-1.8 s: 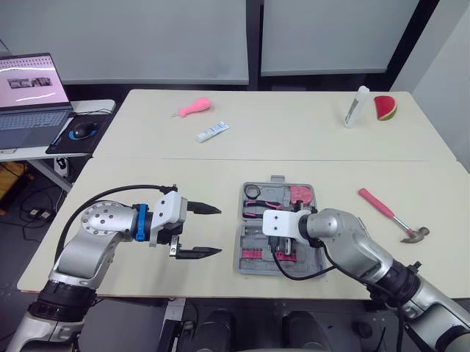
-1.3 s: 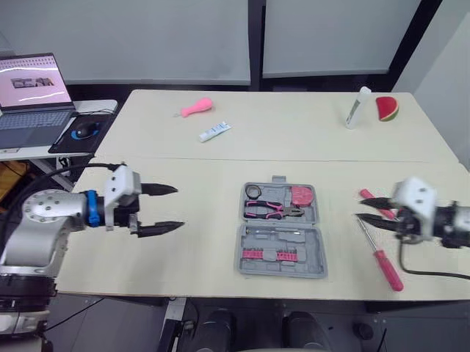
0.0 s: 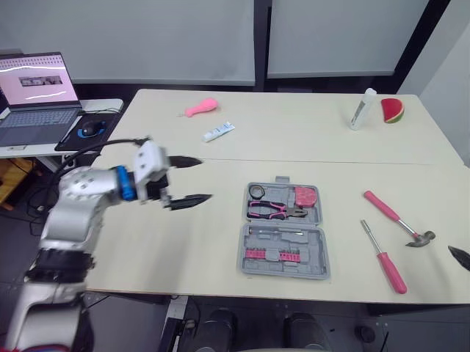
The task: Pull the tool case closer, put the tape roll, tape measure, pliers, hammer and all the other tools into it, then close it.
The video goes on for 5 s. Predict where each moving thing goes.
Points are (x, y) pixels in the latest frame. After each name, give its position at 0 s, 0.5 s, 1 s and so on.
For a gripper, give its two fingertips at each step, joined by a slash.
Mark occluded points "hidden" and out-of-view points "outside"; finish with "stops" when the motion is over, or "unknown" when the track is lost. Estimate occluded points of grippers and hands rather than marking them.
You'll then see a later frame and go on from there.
pink-handled hammer: (394, 216) (394, 216) (394, 217) (394, 217) (395, 222) (398, 232) (401, 242) (400, 242) (400, 242) (356, 230) (298, 238)
left gripper: (203, 162)/(212, 195) (252, 169)/(254, 208) (265, 178)/(266, 220) (262, 181)/(264, 222) (264, 179)/(266, 221) (266, 179)/(268, 220) (266, 180)/(268, 222) (267, 181)/(269, 223) (269, 182)/(269, 224) (245, 192)/(246, 232) (228, 215)/(225, 255)
right gripper: (469, 227)/(448, 246) (439, 223)/(416, 242) (412, 217)/(395, 230) (405, 222)/(396, 228) (405, 230)/(399, 235) (409, 243)/(403, 248) (419, 254)/(407, 262) (416, 253)/(406, 259) (413, 252)/(406, 257) (371, 235)/(367, 240) (313, 236)/(313, 241)

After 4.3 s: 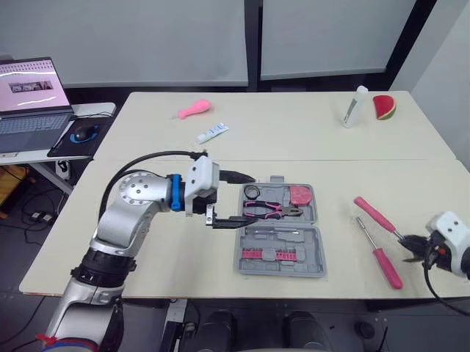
pink-handled hammer: (389, 227) (307, 234) (283, 243) stops
left gripper: (256, 180)/(258, 219) (229, 210)/(227, 251) (225, 221)/(222, 261) (225, 220)/(222, 260) (224, 221)/(221, 261) (224, 222)/(221, 262) (224, 223)/(221, 263) (225, 221)/(222, 261) (222, 218)/(220, 257) (210, 212)/(210, 250) (198, 206)/(200, 242)
right gripper: (403, 236)/(397, 241) (322, 232)/(322, 238) (300, 242)/(299, 247) (295, 241)/(295, 246) (296, 241)/(295, 246) (295, 241)/(294, 247) (289, 240)/(288, 247) (274, 239)/(274, 241) (273, 232)/(273, 235) (296, 220)/(295, 227) (319, 208)/(317, 219)

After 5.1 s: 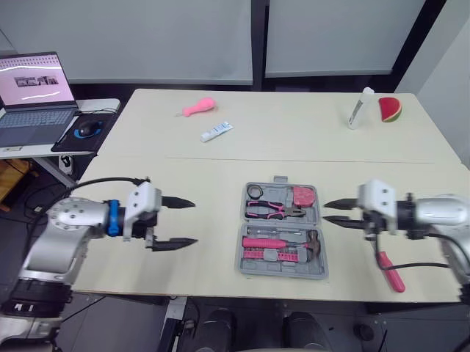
left gripper: (195, 205)/(198, 241) (151, 195)/(162, 225) (163, 203)/(172, 235) (239, 220)/(237, 267) (247, 228)/(245, 277) (254, 237)/(253, 288) (254, 240)/(253, 290) (252, 240)/(251, 289) stops
right gripper: (323, 205)/(322, 218) (425, 199)/(412, 228) (442, 207)/(428, 237) (424, 213)/(423, 248) (399, 227)/(396, 252) (374, 241)/(370, 255) (371, 246)/(367, 254) (378, 248)/(375, 253) (384, 247)/(381, 252) (371, 250)/(367, 255) (374, 250)/(369, 256)

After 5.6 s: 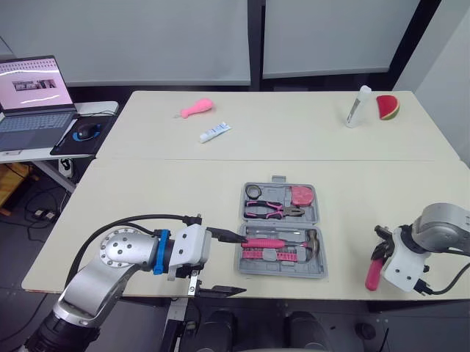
pink-handled bit screwdriver: (379, 260) (374, 227) (371, 241) (371, 243) (371, 243) (371, 243) (370, 243) (368, 242) (368, 240) (354, 237) (340, 249)
left gripper: (248, 241)/(247, 290) (249, 225)/(250, 270) (248, 222)/(250, 265) (244, 211)/(247, 254) (243, 201)/(245, 244) (245, 198)/(246, 241) (247, 198)/(247, 241) (248, 201)/(249, 245) (245, 208)/(246, 250) (240, 211)/(241, 254) (235, 216)/(235, 259)
right gripper: (377, 251)/(372, 258) (372, 225)/(368, 230) (369, 234)/(363, 238) (391, 224)/(375, 235) (402, 222)/(379, 239) (387, 232)/(364, 246) (372, 236)/(356, 243) (367, 236)/(359, 240) (365, 234)/(359, 237) (351, 230)/(345, 239) (336, 241)/(332, 252)

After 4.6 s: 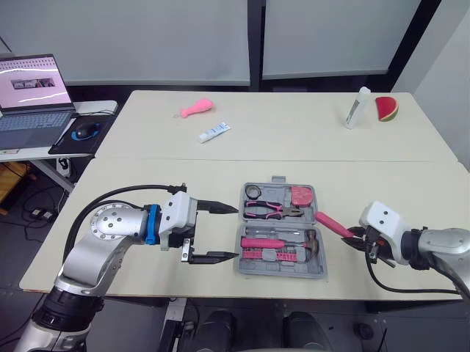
pink-handled bit screwdriver: (351, 237) (337, 252) (317, 259) (291, 255) (282, 261) (279, 265) stops
left gripper: (239, 211)/(239, 254) (234, 217)/(233, 260) (227, 221)/(225, 263) (218, 225)/(214, 266) (215, 236)/(208, 279) (214, 240)/(207, 283) (215, 240)/(207, 284) (216, 238)/(208, 281) (215, 235)/(208, 277) (215, 230)/(208, 272) (220, 226)/(216, 251)
right gripper: (347, 230)/(342, 239) (333, 244)/(329, 255) (314, 252)/(312, 263) (289, 251)/(288, 261) (278, 257)/(277, 266) (273, 261)/(272, 270) (272, 258)/(271, 268) (271, 255)/(271, 265) (274, 259)/(274, 263) (275, 252)/(275, 254) (295, 240)/(295, 242)

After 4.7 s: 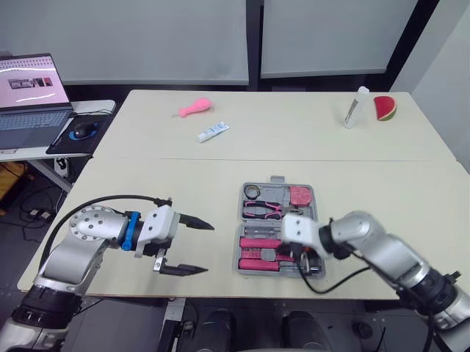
pink-handled hammer: (281, 243) (281, 243) (282, 246) (283, 253) (285, 261) stops
pink-handled bit screwdriver: (277, 266) (277, 266) (278, 269) (280, 277) (283, 285) stops
grey tool case: (281, 230) (281, 230) (281, 232) (282, 239) (283, 245) stops
black tape roll: (253, 191) (253, 191) (253, 193) (253, 198) (253, 204) stops
pink tape measure: (301, 195) (301, 195) (301, 197) (303, 202) (304, 207) stops
pink and black pliers: (272, 210) (272, 210) (273, 212) (274, 218) (275, 224) stops
clear tester screwdriver: (272, 232) (272, 232) (272, 234) (273, 240) (275, 247) stops
left gripper: (214, 229)/(208, 270) (223, 224)/(220, 242) (231, 223)/(230, 225) (239, 230)/(238, 232) (246, 236)/(245, 239) (248, 240)/(247, 242) (248, 239)/(248, 241) (210, 226)/(210, 228) (236, 279)/(235, 281) (269, 273)/(269, 275) (276, 274)/(275, 276)
right gripper: (275, 249)/(275, 251) (305, 235)/(305, 238) (325, 228)/(325, 230) (322, 233)/(322, 235) (320, 237)/(320, 240) (320, 241)/(320, 243) (320, 241)/(320, 243) (342, 223)/(342, 226) (333, 203)/(333, 205) (323, 204)/(323, 205) (309, 202)/(310, 204)

